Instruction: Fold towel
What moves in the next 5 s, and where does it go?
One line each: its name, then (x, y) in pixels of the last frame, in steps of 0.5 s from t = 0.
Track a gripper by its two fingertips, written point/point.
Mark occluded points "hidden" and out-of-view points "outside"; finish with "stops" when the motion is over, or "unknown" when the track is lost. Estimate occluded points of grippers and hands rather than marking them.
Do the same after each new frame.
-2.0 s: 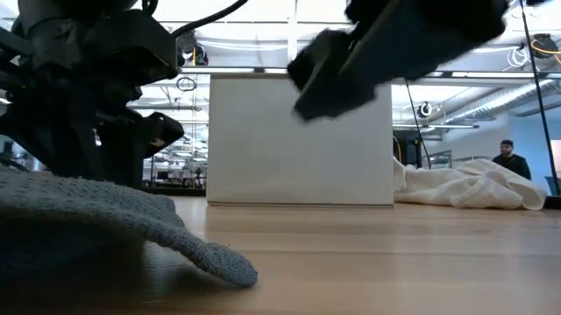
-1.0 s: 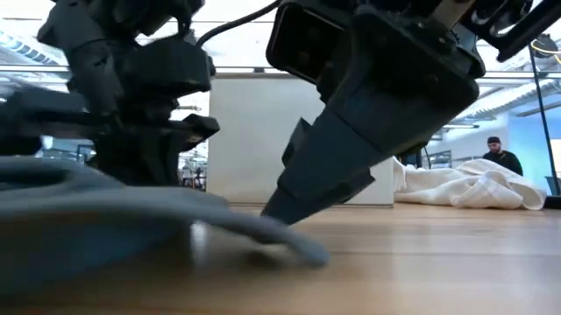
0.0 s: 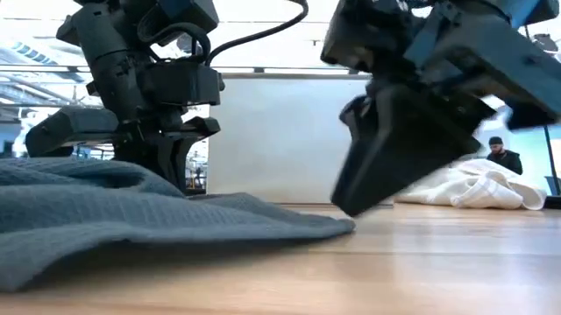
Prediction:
gray waffle-weave towel: (127, 219) (127, 219) (177, 200) (226, 181) (276, 162) (298, 145) (311, 136) stops
robot's left gripper: (170, 224)/(170, 224) (171, 224)/(170, 225) (173, 224)/(173, 224) (192, 211)/(192, 211) (274, 60)/(274, 60) outside (248, 54)/(244, 56) (242, 128)/(237, 128) (265, 145)/(266, 140) (276, 151)/(279, 147) (223, 195)/(220, 192)
robot's right gripper: (351, 215)/(338, 206) (317, 209)/(319, 204) (322, 232)/(325, 224) (349, 189)/(349, 189) (387, 7)/(387, 7) outside outside stops

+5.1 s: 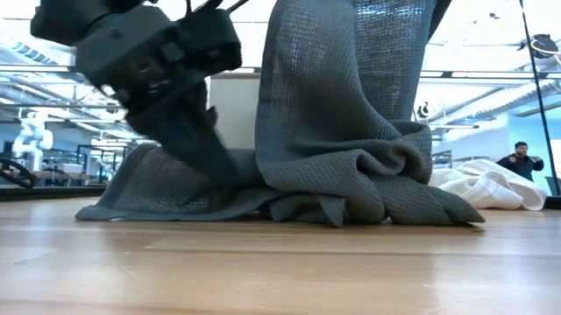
gray waffle-weave towel: (314, 137) (316, 137) (316, 137) (318, 137) (321, 137) (322, 137) (322, 137) (322, 137) (318, 133) (287, 113) (228, 111)
robot's left gripper: (239, 182)/(239, 179) (263, 175)/(266, 171) (261, 176)/(262, 172) (277, 180)/(280, 177) (288, 176)/(288, 176) (244, 77)/(244, 77) (254, 120)/(250, 118) (282, 143)/(282, 141) (279, 137)/(279, 137) outside outside

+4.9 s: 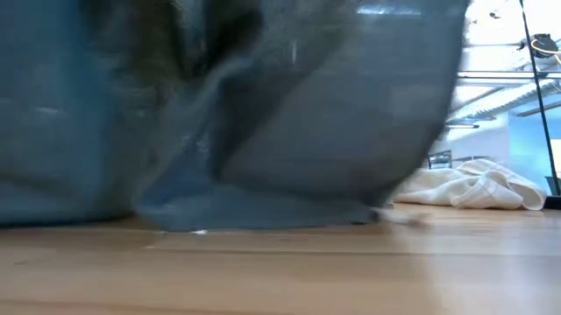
gray waffle-weave towel: (224, 109) (247, 119) (271, 128) (276, 137) (276, 145) (274, 148) (270, 149) (262, 149) (247, 150) (232, 150) (217, 151)
robot's left gripper: outside outside (234, 19)/(232, 20) outside outside outside outside outside outside outside (165, 13)/(165, 13)
robot's right gripper: outside outside outside outside outside outside outside outside outside outside/(415, 5) (499, 124)/(469, 127)

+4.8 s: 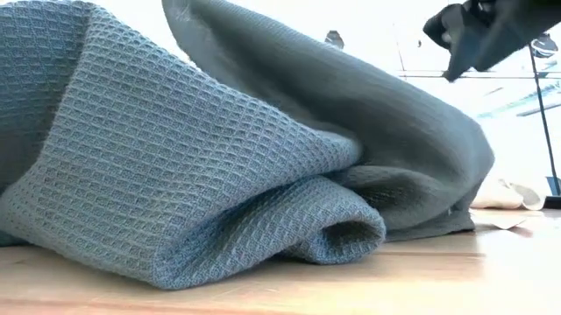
gray waffle-weave towel: (224, 151) (206, 151) (193, 151) (194, 150) (201, 147) (208, 139) (225, 116) (271, 108) (290, 106) (315, 109) (285, 113)
robot's left gripper: outside (148, 26)/(148, 26) (139, 27)/(139, 27) (141, 25)/(141, 25) (142, 24)/(142, 24) (172, 10)/(172, 10) outside outside outside outside outside
robot's right gripper: (479, 73)/(452, 81) (494, 149)/(466, 150) (451, 186)/(440, 185) (445, 209)/(434, 208) (440, 203)/(439, 204) (454, 18)/(453, 18) outside outside outside outside outside

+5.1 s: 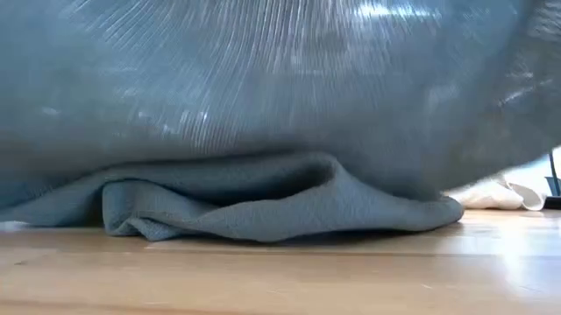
gray waffle-weave towel: (276, 114) (280, 201) (280, 227) (280, 232) (284, 238) (285, 241) (285, 241) (285, 241) (285, 241) (288, 223) (288, 197)
robot's left gripper: outside outside outside outside outside (162, 138)/(155, 143) (200, 161)/(194, 162) (207, 196)/(191, 200) (205, 212)/(202, 213) (260, 108)/(260, 108) (253, 45)/(253, 45)
robot's right gripper: outside outside outside outside outside (449, 121)/(423, 129) (432, 122)/(411, 128) (415, 115)/(398, 120) (411, 109)/(394, 116) (433, 145)/(417, 147) (514, 138)/(464, 150)

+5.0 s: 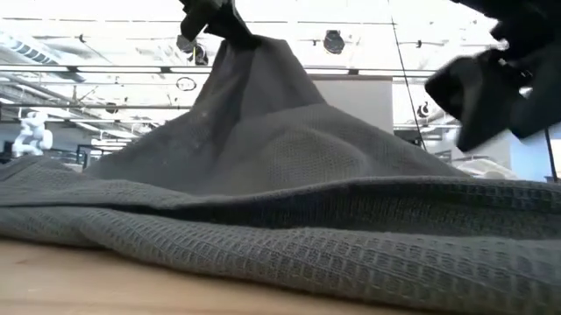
gray waffle-weave towel: (288, 197) (290, 205) (292, 212) (292, 220) (286, 225) (280, 229) (280, 229) (280, 229) (280, 229) (298, 216) (309, 209)
robot's left gripper: (253, 45)/(253, 45) (239, 12)/(239, 12) (221, 49)/(221, 49) (204, 70)/(204, 70) (209, 94)/(209, 94) (210, 97)/(210, 97) (209, 99)/(209, 99) (209, 99)/(209, 99) (209, 98)/(209, 98) (199, 90)/(199, 90) (162, 108)/(162, 108)
robot's right gripper: (514, 138)/(464, 150) outside outside (517, 170)/(481, 173) outside outside/(553, 164) (451, 172)/(441, 164) (468, 212)/(458, 210) (458, 223)/(455, 222) (438, 157)/(438, 157) (537, 120)/(537, 120)

